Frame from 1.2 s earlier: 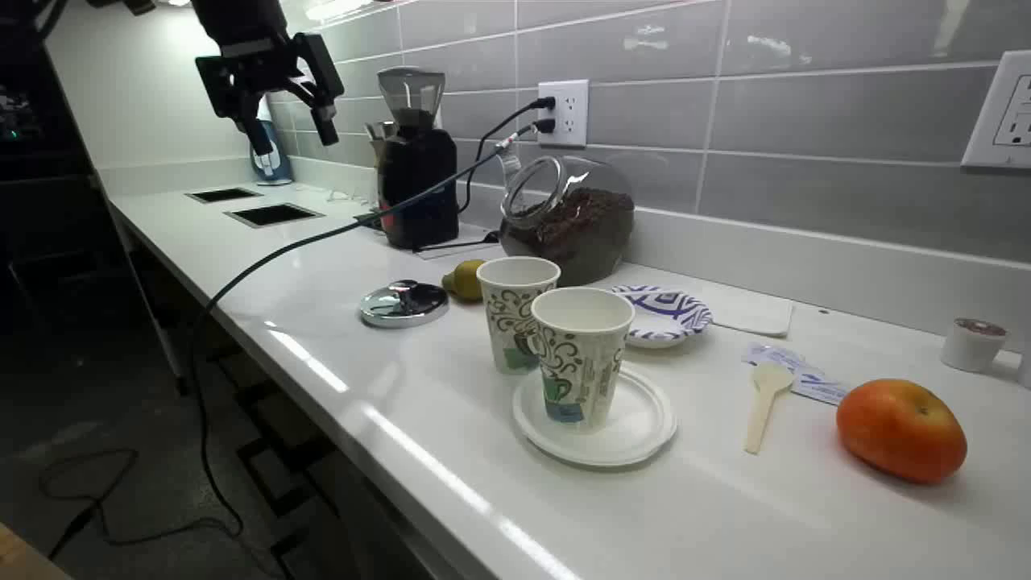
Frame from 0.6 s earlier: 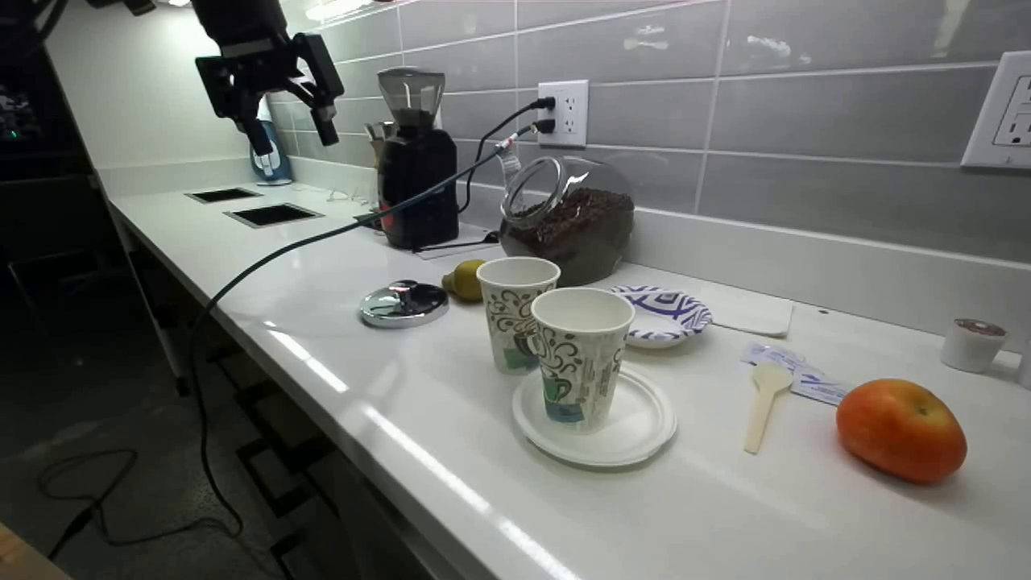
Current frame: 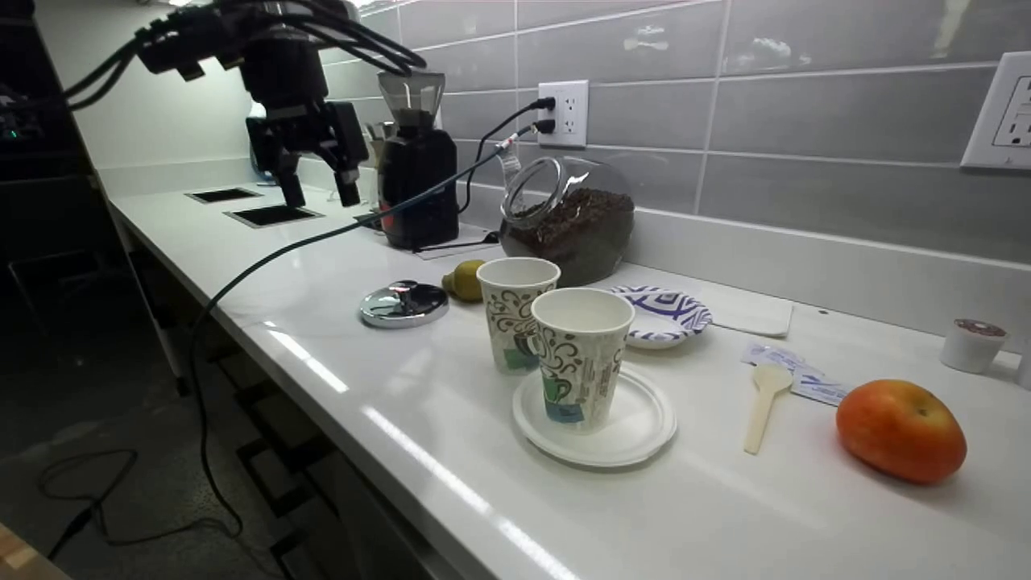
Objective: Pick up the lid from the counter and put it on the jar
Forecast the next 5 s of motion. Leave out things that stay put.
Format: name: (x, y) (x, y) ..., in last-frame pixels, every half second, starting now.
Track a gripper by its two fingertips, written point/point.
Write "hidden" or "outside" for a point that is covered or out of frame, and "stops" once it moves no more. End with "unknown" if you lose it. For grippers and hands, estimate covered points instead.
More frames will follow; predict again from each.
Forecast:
round chrome lid: (403, 303) (403, 303) (403, 303) (403, 303) (403, 303) (403, 303) (426, 254) (462, 181) (485, 157) (504, 146) (509, 157)
gripper: (352, 204)/(302, 206) (385, 265)/(344, 256) (404, 287)/(369, 272) (411, 297)/(387, 284) (418, 297)/(396, 283) (412, 295)/(397, 286) (415, 257)/(401, 250) (469, 164)/(452, 161) (505, 123)/(486, 123) (509, 130)/(490, 131) (510, 144)/(490, 146)

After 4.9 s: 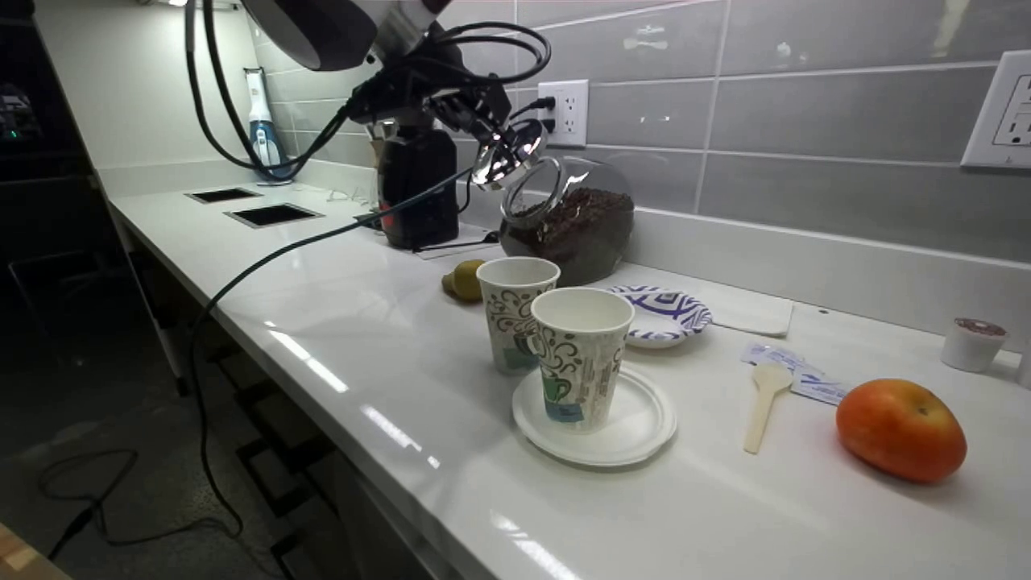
round chrome lid: (509, 155) (508, 170) (515, 180) (522, 183) (525, 184) (528, 184) (530, 184) (532, 185) stops
gripper: (510, 141)/(490, 143) (510, 161)/(491, 161) (517, 170)/(498, 169) (522, 178)/(503, 175) (524, 174)/(505, 171) (525, 175)/(507, 172) (533, 175)/(514, 172) (533, 176)/(515, 173) (533, 179)/(514, 177) (536, 184)/(516, 182) (541, 185)/(515, 182)

